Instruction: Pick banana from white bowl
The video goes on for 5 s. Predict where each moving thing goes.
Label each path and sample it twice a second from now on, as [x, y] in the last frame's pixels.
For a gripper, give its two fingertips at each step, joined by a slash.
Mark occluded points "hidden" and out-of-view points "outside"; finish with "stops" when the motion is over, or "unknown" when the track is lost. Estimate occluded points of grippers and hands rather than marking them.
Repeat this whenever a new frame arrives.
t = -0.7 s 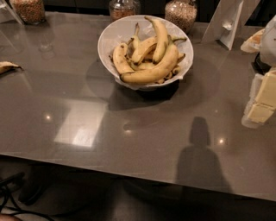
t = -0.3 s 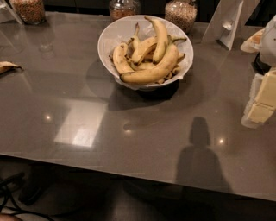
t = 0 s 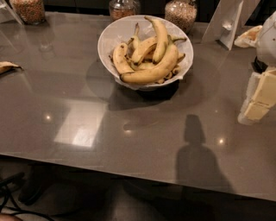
robot gripper: [235, 44]/[243, 122] [205, 29]/[222, 108] [184, 22]/[208, 101] [171, 20]/[201, 97] [166, 20]/[198, 95] [160, 31]/[187, 85] [154, 42]/[177, 76] [151, 51]/[172, 77] [153, 57]/[169, 77] [154, 61]/[168, 78] [155, 61]/[167, 78]

